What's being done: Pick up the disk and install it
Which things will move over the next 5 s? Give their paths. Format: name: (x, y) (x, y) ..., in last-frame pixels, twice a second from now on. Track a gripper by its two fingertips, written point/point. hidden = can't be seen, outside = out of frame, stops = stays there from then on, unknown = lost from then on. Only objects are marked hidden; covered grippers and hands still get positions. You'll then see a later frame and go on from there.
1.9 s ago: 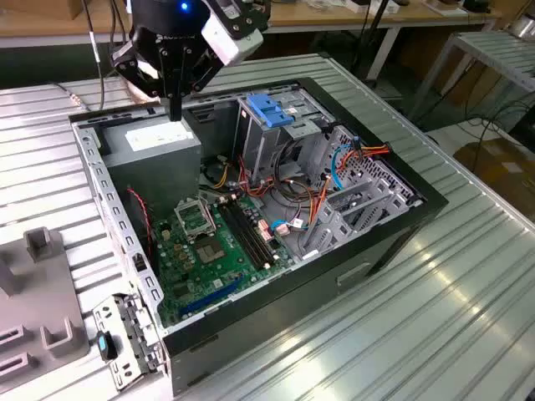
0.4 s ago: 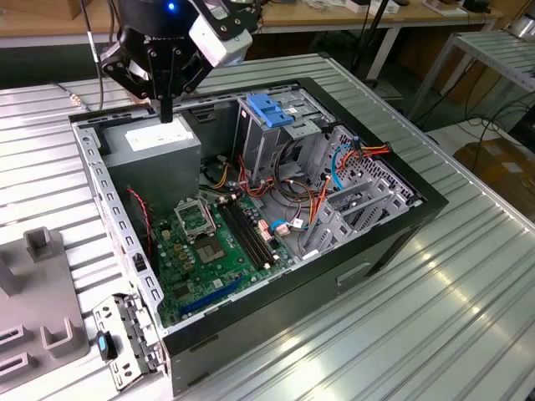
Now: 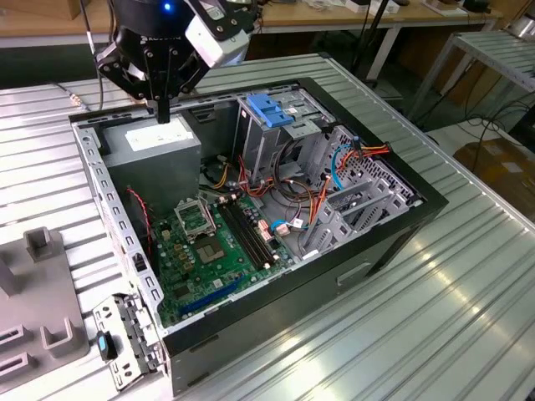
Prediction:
gripper: (167, 122)/(166, 122) (165, 123)/(164, 123) (163, 123)/(162, 123) (162, 123)/(161, 123) (160, 124)/(160, 124) (159, 124)/(158, 124) (158, 124)/(157, 124) (156, 125)/(156, 125) (155, 125)/(154, 125) stops

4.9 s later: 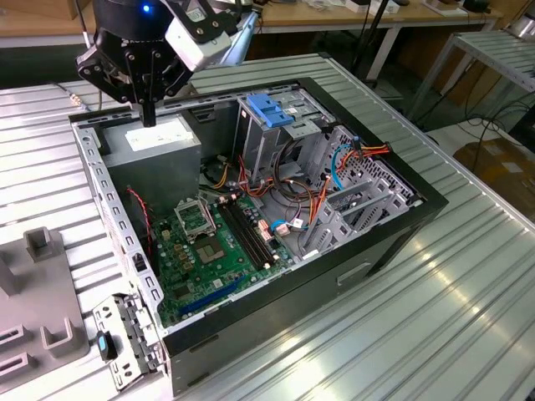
gripper: (152, 126)/(152, 126) (149, 126)/(149, 127) (145, 127)/(144, 128) (140, 129)/(139, 129) (136, 129)/(136, 129) (133, 130)/(132, 130) (129, 131)/(128, 131) (126, 131)/(126, 132) (123, 132)/(123, 132) (120, 133)/(119, 133) (117, 134)/(117, 134)

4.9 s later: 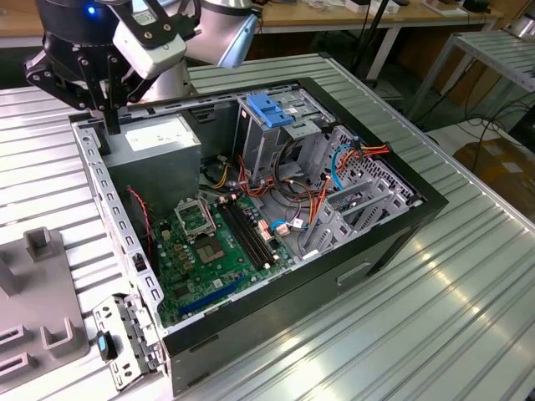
gripper: (118, 133)/(117, 134) (115, 134)/(114, 134) (112, 135)/(112, 135) (109, 135)/(109, 136) (106, 136)/(105, 136) (102, 137)/(101, 137) (99, 138)/(98, 138) (95, 139)/(94, 139) (92, 140)/(91, 140) (87, 141)/(87, 141) (84, 141)/(83, 142)

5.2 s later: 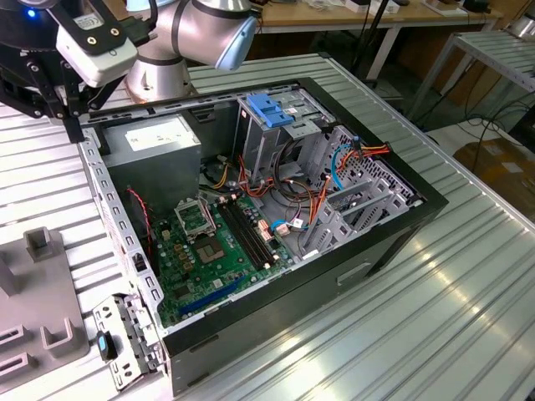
gripper: (82, 142)/(82, 142) (78, 143)/(78, 143) (75, 144)/(74, 144) (71, 144)/(71, 145) (67, 145)/(67, 145) (64, 146)/(63, 146) (60, 147)/(59, 147) (56, 148)/(56, 148) (53, 149)/(52, 149) (49, 150)/(49, 150) (45, 151)/(44, 151)

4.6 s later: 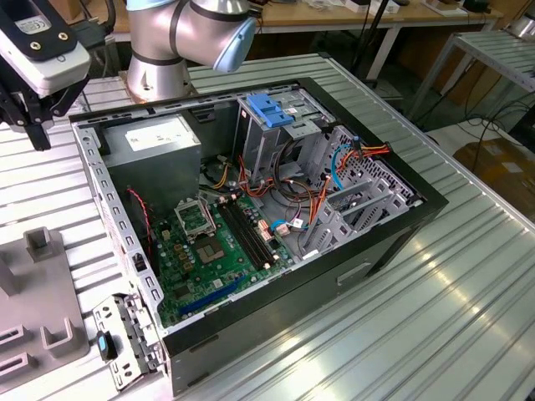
gripper: (48, 150)/(48, 150) (44, 151)/(43, 151) (40, 152)/(39, 152) (35, 153)/(35, 153) (31, 154)/(31, 154) (27, 155)/(27, 155) (23, 156)/(23, 156) (20, 157)/(19, 157) (16, 158)/(15, 158) (12, 159)/(11, 159) (8, 160)/(7, 160)

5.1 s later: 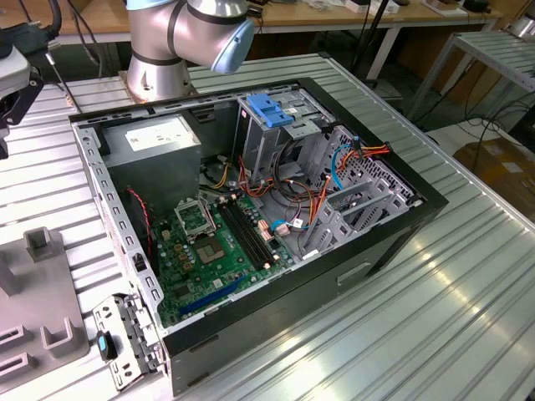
gripper: (7, 160)/(6, 160) (2, 161)/(1, 161) outside outside outside outside outside outside outside outside outside

